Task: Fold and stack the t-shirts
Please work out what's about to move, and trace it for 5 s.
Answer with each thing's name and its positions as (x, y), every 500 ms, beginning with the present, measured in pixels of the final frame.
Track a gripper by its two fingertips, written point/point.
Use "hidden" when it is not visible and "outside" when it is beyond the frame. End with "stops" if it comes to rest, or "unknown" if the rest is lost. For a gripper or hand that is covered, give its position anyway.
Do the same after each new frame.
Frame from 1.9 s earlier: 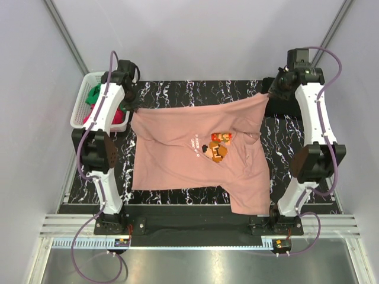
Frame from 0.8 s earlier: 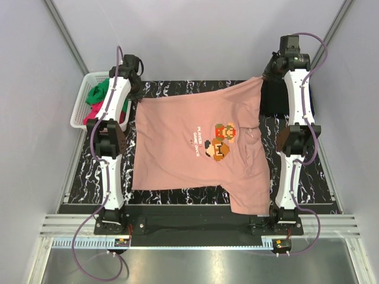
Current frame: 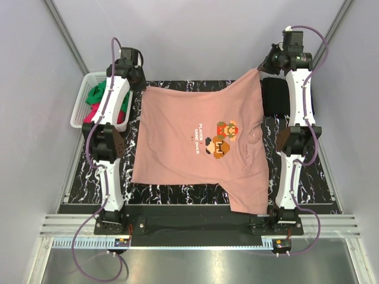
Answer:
robot's left gripper: (144, 89)/(144, 89) (141, 86)/(141, 86) (140, 100)/(140, 100) (138, 90)/(138, 90) (140, 98)/(140, 98) (140, 94)/(140, 94) (146, 96)/(146, 96) (144, 100)/(144, 100) (142, 94)/(142, 94) (147, 101)/(147, 101) (141, 100)/(149, 98)
robot's right gripper: (259, 68)/(259, 68) (262, 72)/(262, 72) (260, 79)/(260, 79) (261, 76)/(261, 76) (261, 71)/(261, 71) (258, 78)/(258, 78) (258, 79)/(258, 79) (252, 93)/(252, 93) (256, 76)/(256, 76) (251, 85)/(251, 85) (250, 78)/(255, 80)

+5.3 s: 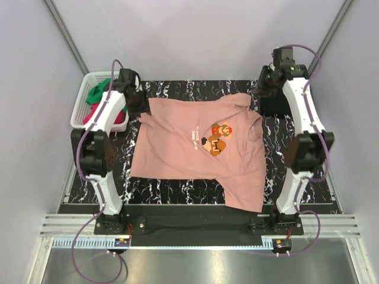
robot's left gripper: (141, 116)/(150, 114) (146, 138)/(155, 137) (142, 155)/(152, 153) (141, 167)/(150, 165) (141, 165)/(151, 163) (144, 166)/(146, 166) (143, 170)/(143, 170) (141, 172)/(141, 172) (135, 173)/(144, 172) (133, 143)/(145, 140) (132, 146)/(144, 141)
robot's right gripper: (253, 93)/(257, 94) (246, 140)/(250, 142) (247, 156)/(251, 158) (244, 170)/(248, 172) (244, 169)/(248, 171) (246, 174)/(246, 174) (249, 177)/(249, 177) (250, 182)/(250, 182) (248, 186)/(248, 186) (244, 133)/(244, 133) (236, 141)/(239, 142)

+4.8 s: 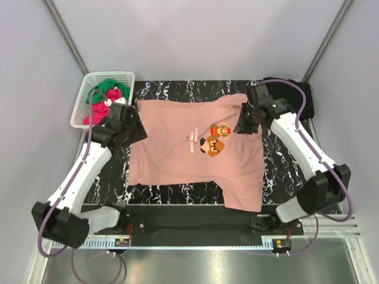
robot's left gripper: (133, 139)/(145, 134) (128, 151)/(141, 146) (122, 157)/(136, 151) (126, 130)/(142, 125) (134, 124)/(149, 121) (145, 115)/(158, 112) (146, 118)/(158, 115) (146, 117)/(158, 114) (139, 102)/(151, 97) (141, 102)/(151, 96) (143, 102)/(153, 97)
robot's right gripper: (235, 131)/(238, 132) (234, 143)/(237, 144) (238, 146)/(242, 147) (238, 96)/(244, 98) (249, 99)/(254, 102) (252, 93)/(257, 97) (247, 96)/(252, 100) (244, 94)/(248, 99) (242, 94)/(246, 99) (239, 94)/(244, 99) (239, 96)/(243, 101)

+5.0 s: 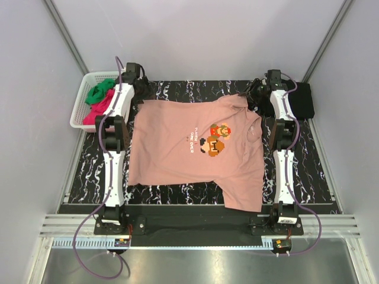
robot's left gripper: (143, 102)/(153, 97) (142, 123)/(153, 119) (140, 145)/(153, 142) (139, 168)/(152, 165) (144, 170)/(144, 170) (146, 169)/(146, 169) (148, 170)/(148, 170) (148, 174)/(148, 174) (147, 179)/(147, 179) (146, 181)/(146, 181) (143, 172)/(149, 170)
robot's right gripper: (239, 96)/(243, 101) (237, 98)/(245, 103) (233, 136)/(242, 139) (236, 169)/(240, 171) (240, 179)/(240, 179) (242, 178)/(242, 178) (241, 179)/(241, 179) (241, 181)/(241, 181) (242, 187)/(242, 187) (244, 190)/(244, 190) (240, 175)/(240, 175)

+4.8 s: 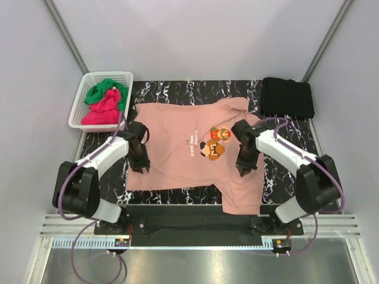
robot's left gripper: (143, 172)/(147, 171) (145, 173)/(148, 172) (147, 175)/(147, 175) (147, 178)/(147, 178) (141, 169)/(150, 167) (134, 108)/(143, 105) (135, 101)/(145, 97) (140, 104)/(149, 100) stops
robot's right gripper: (242, 176)/(242, 176) (237, 175)/(237, 175) (237, 178)/(237, 178) (238, 185)/(238, 185) (237, 164)/(238, 164) (252, 103)/(255, 104) (250, 92)/(253, 94) (248, 107)/(252, 110) (251, 102)/(256, 107) (256, 99)/(262, 105) (253, 103)/(258, 110)

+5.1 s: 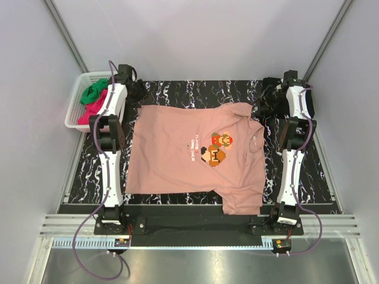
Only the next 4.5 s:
robot's right gripper: (252, 104)/(257, 110) (247, 101)/(251, 107) (247, 105)/(252, 111) (247, 103)/(251, 109) (246, 101)/(250, 107) (246, 101)/(250, 107) stops

